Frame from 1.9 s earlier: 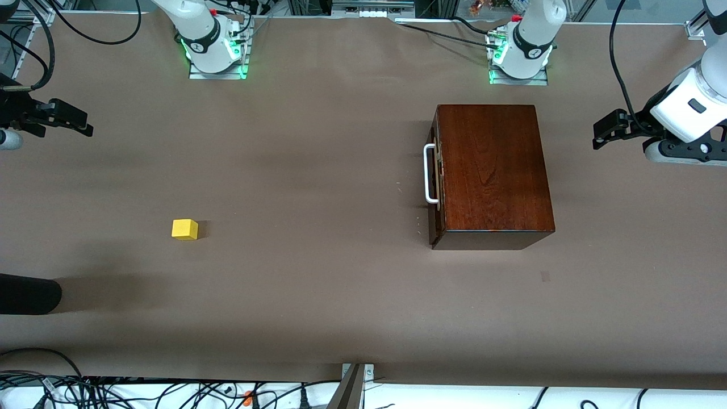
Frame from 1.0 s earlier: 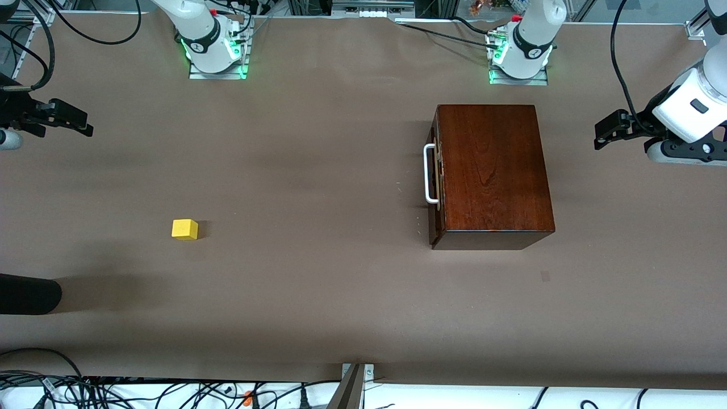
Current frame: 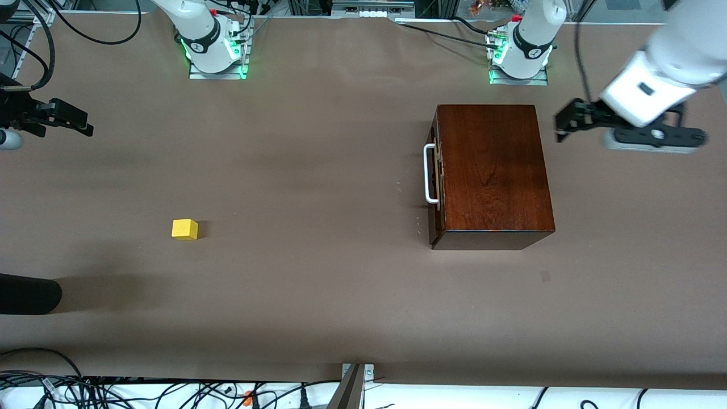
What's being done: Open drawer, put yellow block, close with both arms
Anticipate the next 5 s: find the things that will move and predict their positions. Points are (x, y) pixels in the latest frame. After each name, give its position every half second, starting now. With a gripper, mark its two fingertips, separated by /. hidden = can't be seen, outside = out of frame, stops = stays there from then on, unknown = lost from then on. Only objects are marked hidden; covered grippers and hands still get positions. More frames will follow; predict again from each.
wooden drawer with white handle: (482, 175) (482, 175) (482, 175) (482, 175) (482, 175) (482, 175) (482, 175) (482, 175) (480, 175) (470, 175) (460, 175)
robot's left gripper: (559, 138)/(607, 141) (460, 118)/(504, 117) (393, 113)/(433, 110) (389, 144)/(425, 141) (392, 163)/(426, 161) (396, 171)/(428, 169) (398, 174)/(429, 171) (397, 177)/(428, 175) (395, 178)/(426, 175) (385, 178)/(415, 174) (373, 178)/(403, 175)

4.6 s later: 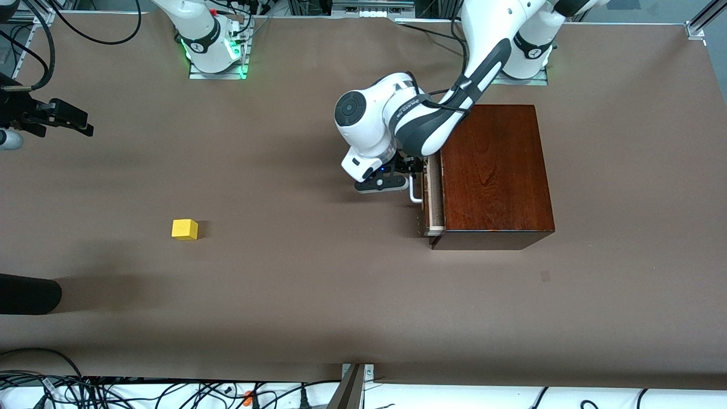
wooden drawer with white handle: (467, 175) (457, 175) (448, 175) (438, 175) (428, 175) stops
robot's left gripper: (382, 178)/(413, 175) (371, 178)/(402, 175) (358, 177)/(389, 173) (352, 177)/(383, 173) (339, 176)/(369, 172) (329, 175)/(360, 172) (344, 168)/(381, 162) (419, 173)/(460, 166) (494, 181)/(538, 177) (563, 152)/(610, 153) (603, 138)/(651, 141)
robot's right gripper: (46, 133)/(90, 132) (46, 133)/(90, 132) (46, 133)/(90, 132) (46, 133)/(90, 132) (47, 133)/(90, 133) (48, 134)/(91, 133) (49, 139)/(92, 138) (84, 179)/(125, 176) (142, 218)/(176, 214) (155, 224)/(187, 224) (167, 230)/(197, 230)

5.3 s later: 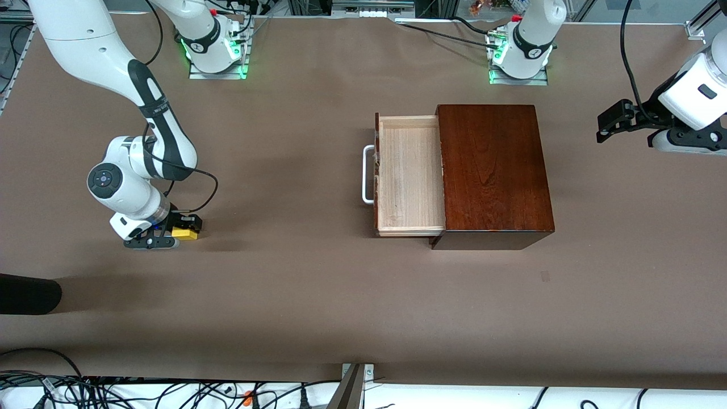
yellow block: (185, 229) (184, 229) (182, 221) (238, 204) (300, 175) (355, 152) (375, 154) (395, 157) (402, 162) stops
robot's right gripper: (173, 230)/(196, 230) (175, 232)/(193, 231) (173, 221)/(193, 223) (230, 201)/(248, 208) (292, 174)/(308, 187) (353, 141)/(364, 159) (390, 138)/(398, 155) (399, 146)/(405, 163) (400, 155)/(405, 172) (393, 145)/(403, 173) (346, 138)/(362, 169)

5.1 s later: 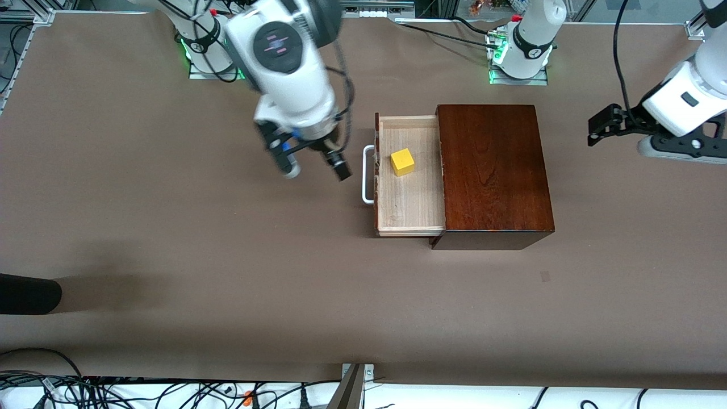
yellow block: (402, 161) (402, 161) (402, 161) (402, 161) (402, 161) (402, 161) (402, 161) (405, 160) (416, 160) (431, 160) hidden
wooden drawer with white handle: (423, 175) (423, 175) (423, 175) (423, 175) (423, 175) (423, 175) (423, 175) (424, 173) (435, 174) (453, 175) (467, 175)
robot's left gripper: (591, 141)/(638, 147) (528, 128)/(571, 141) (425, 89)/(458, 116) (370, 99)/(379, 134) (349, 122)/(345, 154) (358, 145)/(353, 174) (370, 155)/(366, 185) (375, 152)/(372, 182) (382, 151)/(380, 182) (403, 153)/(404, 184) (416, 154)/(418, 185)
robot's right gripper: (324, 143)/(343, 174) (218, 174)/(248, 198) (120, 190)/(159, 198) (63, 181)/(105, 181) (54, 163)/(96, 161) (38, 142)/(82, 140) (29, 136)/(74, 135) (27, 142)/(73, 140) (26, 148)/(72, 146) stops

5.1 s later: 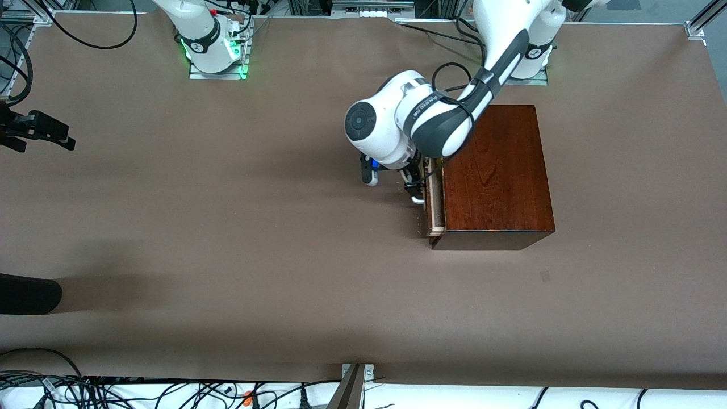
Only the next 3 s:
robot's left gripper: (421, 154)/(423, 186) (434, 155)/(438, 187) (413, 149)/(427, 176) (390, 137)/(425, 147) (447, 140)/(491, 136) (526, 140)/(573, 135) (585, 132)/(631, 133)

